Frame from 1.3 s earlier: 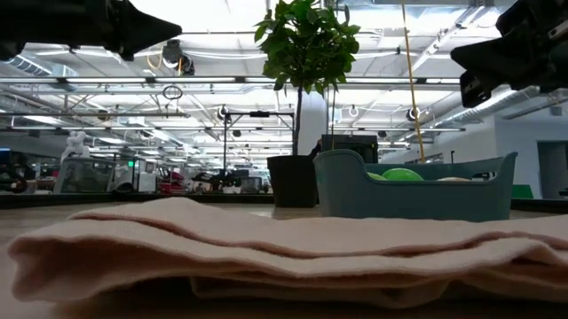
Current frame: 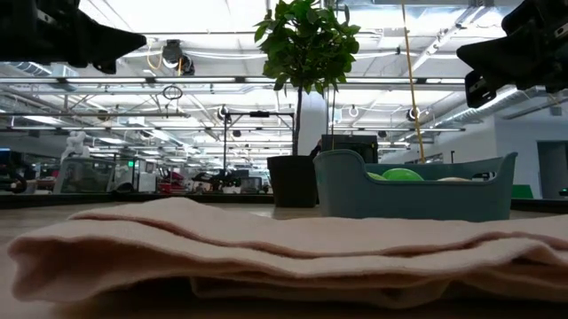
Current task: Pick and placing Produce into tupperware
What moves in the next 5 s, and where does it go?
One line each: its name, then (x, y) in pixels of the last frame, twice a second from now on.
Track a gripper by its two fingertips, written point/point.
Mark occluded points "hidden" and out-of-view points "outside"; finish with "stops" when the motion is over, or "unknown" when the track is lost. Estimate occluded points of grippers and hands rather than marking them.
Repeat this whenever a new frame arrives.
robot's left gripper: (145, 39)/(145, 39) (132, 44)/(132, 44) (131, 56)/(131, 56) (132, 61)/(132, 61) (129, 57)/(127, 56) stops

